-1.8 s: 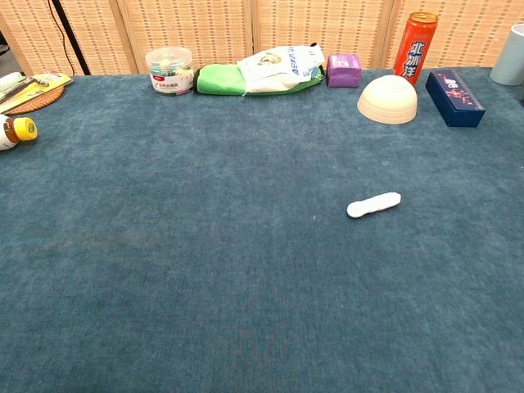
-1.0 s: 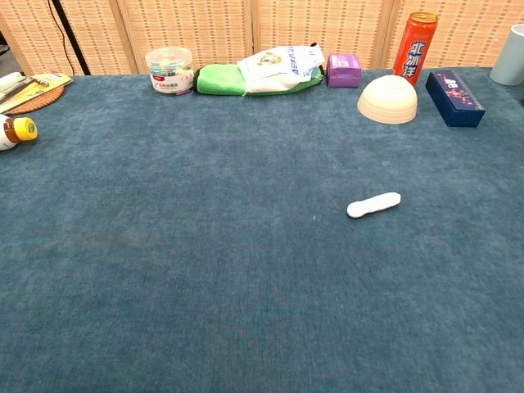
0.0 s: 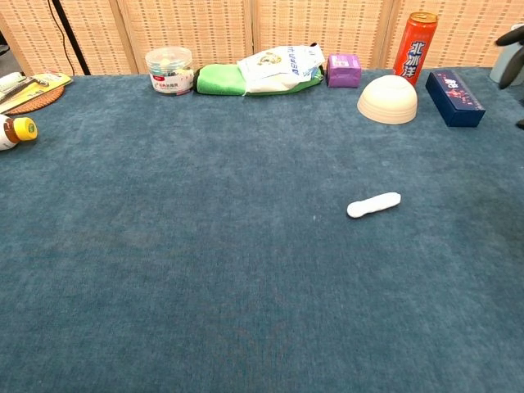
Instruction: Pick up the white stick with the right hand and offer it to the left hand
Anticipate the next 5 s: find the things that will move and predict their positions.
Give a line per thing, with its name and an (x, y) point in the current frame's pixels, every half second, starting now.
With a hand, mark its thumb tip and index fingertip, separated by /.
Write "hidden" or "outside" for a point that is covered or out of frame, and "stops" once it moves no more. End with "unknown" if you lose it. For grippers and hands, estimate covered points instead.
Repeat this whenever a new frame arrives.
white clay stick: (373, 205) (373, 205) (373, 205) (373, 205) (373, 205) (375, 207) (377, 208) (381, 202) (385, 178) (379, 152) (348, 152)
left robot hand: outside outside outside outside outside outside outside outside outside (32, 132)/(58, 94) (125, 147)/(155, 113)
right robot hand: (517, 124)/(501, 87) (449, 144)/(438, 118) (406, 160)/(397, 140) (388, 181)/(378, 163) (385, 201)/(374, 183) (387, 205)/(378, 189) (389, 209)/(382, 194) (391, 205)/(387, 191) (393, 184)/(394, 169) (387, 163)/(391, 147) (357, 164)/(363, 148)

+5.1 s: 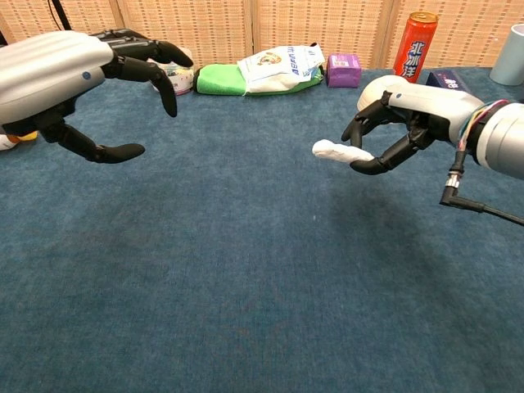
white clay stick: (341, 152) (312, 145) (297, 148) (290, 151) (290, 152) (293, 152) (297, 151) (300, 149) (304, 146) stops
left robot hand: (144, 149)/(174, 115) (201, 154)/(226, 127) (243, 158)/(268, 131) (262, 164)/(284, 138) (273, 163)/(286, 144) (277, 163)/(289, 145) (283, 161)/(300, 137) (284, 158)/(321, 110) (283, 158)/(304, 130) (289, 155)/(299, 135) (291, 151)/(294, 135)
right robot hand: (350, 165)/(357, 148) (322, 158)/(328, 142) (308, 162)/(315, 145) (300, 164)/(308, 147) (300, 164)/(308, 148) (304, 165)/(312, 148) (308, 164)/(317, 148) (311, 162)/(320, 146) (314, 161)/(324, 145) stops

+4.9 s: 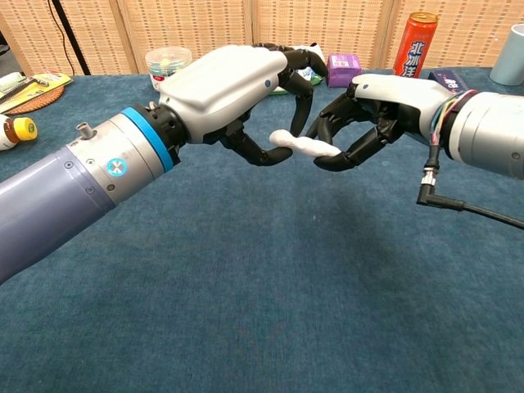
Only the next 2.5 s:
white clay stick: (304, 144) (303, 142) (304, 136) (351, 131) (391, 128) (403, 130)
left robot hand: (292, 151)/(295, 135) (288, 147)/(290, 133) (280, 138)/(281, 124) (229, 85)/(194, 71) (179, 39)/(114, 26) (143, 28)/(74, 13)
right robot hand: (314, 161)/(326, 145) (315, 160)/(327, 144) (321, 155)/(333, 140) (360, 147)/(374, 134) (394, 140)/(410, 129) (406, 142)/(422, 130)

